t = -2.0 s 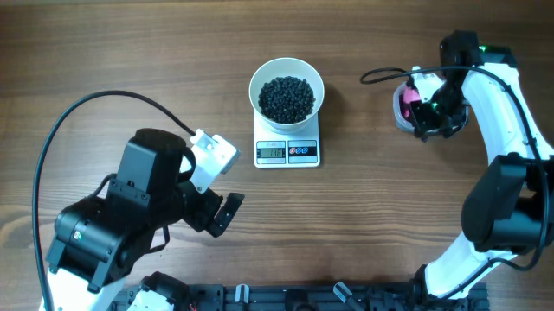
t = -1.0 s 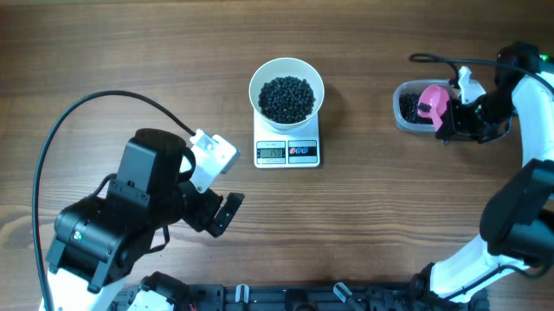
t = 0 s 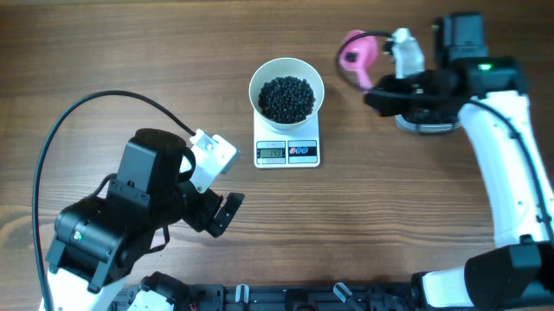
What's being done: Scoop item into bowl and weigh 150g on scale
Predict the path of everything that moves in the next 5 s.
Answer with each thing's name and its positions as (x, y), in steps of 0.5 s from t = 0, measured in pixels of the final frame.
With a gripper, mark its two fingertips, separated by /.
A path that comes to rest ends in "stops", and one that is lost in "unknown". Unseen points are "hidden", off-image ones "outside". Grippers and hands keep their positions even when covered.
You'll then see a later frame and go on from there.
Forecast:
pink plastic scoop: (360, 60) (325, 46) (317, 57) (310, 64) (307, 65) (306, 64) (306, 61) (304, 62) (300, 67) (302, 67) (305, 67)
robot's right gripper: (363, 98)/(364, 98) (337, 88)/(338, 88) (334, 98)/(335, 97) (329, 105)/(330, 104) (327, 102)/(327, 101) (325, 100)/(326, 99) (324, 95)/(324, 95) (320, 100)/(321, 99) stops

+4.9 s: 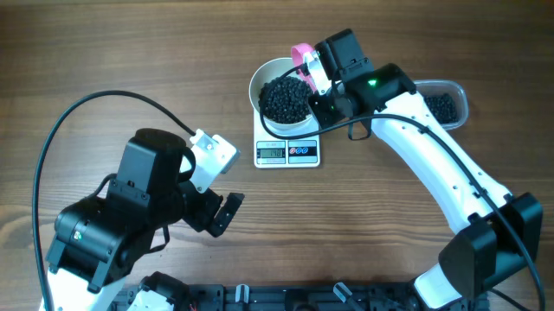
pink plastic scoop: (306, 67) (300, 67) (293, 68) (293, 62) (318, 52) (334, 43) (317, 47) (307, 58) (298, 69) (301, 69) (308, 64)
robot's right gripper: (322, 103)/(323, 103) (313, 106)/(313, 106) (309, 105)/(309, 104) (305, 100)/(305, 100) (323, 88)/(323, 88) (335, 80)/(336, 80) (318, 86)/(319, 86) (306, 107)/(307, 107) stops

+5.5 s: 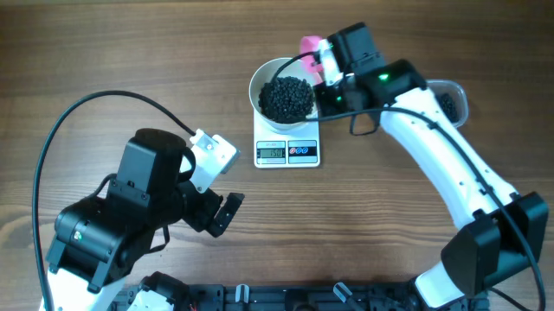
pink plastic scoop: (315, 60) (362, 68) hidden hidden hidden (364, 154) (357, 174) (366, 183) stops
robot's right gripper: (327, 97)/(328, 97) (407, 120)/(408, 120) (455, 125)/(456, 125) (444, 112)/(444, 112) (435, 136)/(436, 137) (361, 184)/(362, 185) (353, 206)/(356, 208) (351, 197)/(375, 218) (368, 150)/(391, 174) (403, 88)/(407, 112) (413, 80)/(401, 111)

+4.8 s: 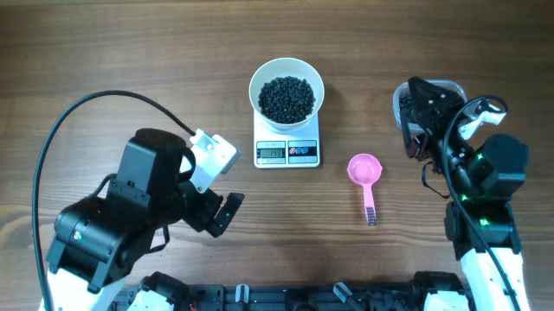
robot's right gripper: (412, 80)/(403, 110) (405, 80)/(395, 115) (399, 83)/(393, 116) (409, 113)/(428, 124) (418, 161)/(461, 158) (405, 167)/(460, 155) (392, 160)/(442, 149) (387, 164)/(434, 153) stops

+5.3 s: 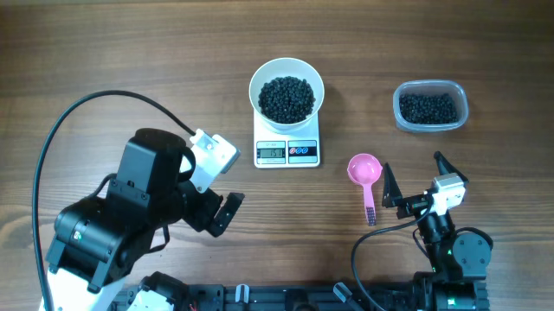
robot's left gripper: (201, 163)/(242, 197) (197, 147)/(241, 181) (160, 143)/(210, 161) (158, 164)/(205, 176) (164, 165)/(209, 176) (161, 160)/(207, 172) stops

